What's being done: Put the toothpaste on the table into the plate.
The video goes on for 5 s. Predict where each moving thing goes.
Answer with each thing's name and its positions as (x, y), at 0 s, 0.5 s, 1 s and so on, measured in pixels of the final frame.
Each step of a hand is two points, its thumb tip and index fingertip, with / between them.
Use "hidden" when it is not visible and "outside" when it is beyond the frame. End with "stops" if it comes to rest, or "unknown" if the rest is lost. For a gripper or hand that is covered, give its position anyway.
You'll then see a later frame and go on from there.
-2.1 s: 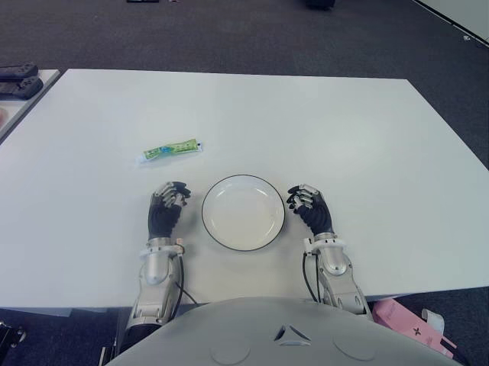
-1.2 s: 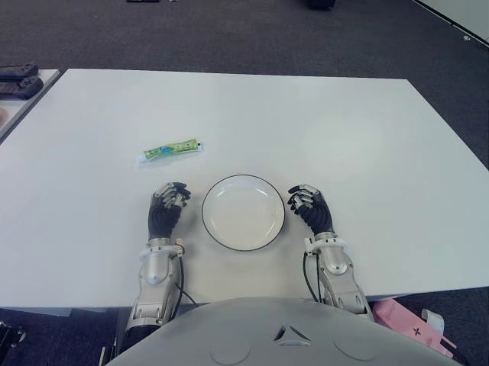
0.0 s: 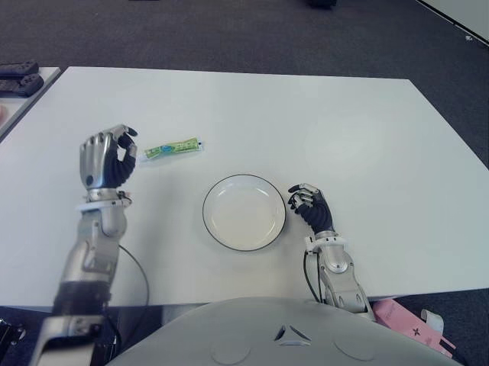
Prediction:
left robot hand: (130, 140)/(137, 134) (132, 108)/(119, 78) (149, 111)/(139, 84) (162, 124)/(157, 101) (168, 140)/(164, 122) (174, 153)/(172, 137) (177, 158)/(176, 142) (178, 159)/(177, 143) (174, 155)/(178, 143) stops

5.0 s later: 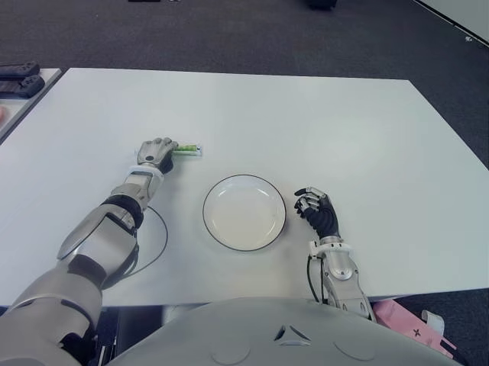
green toothpaste tube: (170, 151) (169, 149) (167, 144) (175, 130) (192, 109) (225, 142) (243, 178) (255, 219) (256, 222) (260, 212) (253, 209)
left robot hand: (173, 154)/(177, 145) (171, 152)/(176, 142) (169, 147)/(173, 138) (175, 133)/(180, 121) (188, 111)/(196, 94) (221, 147)/(233, 129) (240, 181)/(254, 167) (252, 219)/(264, 211) (253, 221)/(264, 216) (254, 226)/(274, 199) (254, 227)/(269, 188)

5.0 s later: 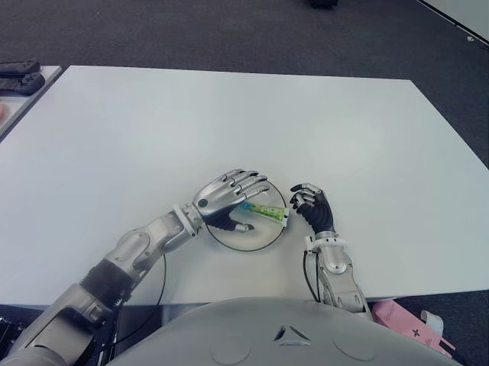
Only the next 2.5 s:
left robot hand: (254, 227)/(269, 188) (249, 210)/(254, 164) (239, 190)/(233, 145) (201, 163)/(192, 144) (169, 169)/(173, 159) (172, 178)/(176, 167)

